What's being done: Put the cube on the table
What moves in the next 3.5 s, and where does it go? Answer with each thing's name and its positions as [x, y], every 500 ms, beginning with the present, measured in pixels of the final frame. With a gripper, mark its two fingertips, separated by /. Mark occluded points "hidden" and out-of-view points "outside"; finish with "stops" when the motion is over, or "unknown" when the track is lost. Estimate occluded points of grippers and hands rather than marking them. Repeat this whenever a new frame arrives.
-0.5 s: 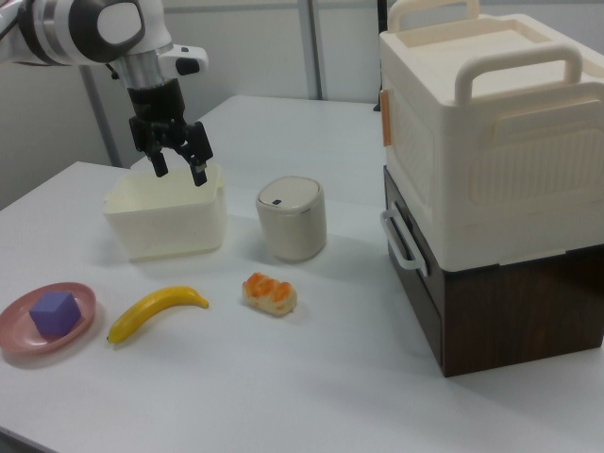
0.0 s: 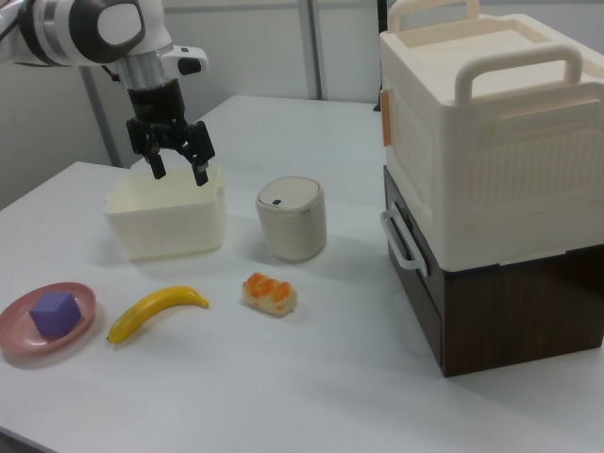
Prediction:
purple cube: [55, 314] [55, 314] [55, 314] [55, 314] [54, 300] [88, 297] [153, 305] [194, 310]
gripper: [202, 183]/[164, 177] [175, 193]/[134, 190] [98, 244]/[54, 242] [64, 293]/[19, 293] [61, 306]/[36, 306] [99, 253]/[75, 252] [210, 261]/[185, 261] [263, 229]/[222, 226]

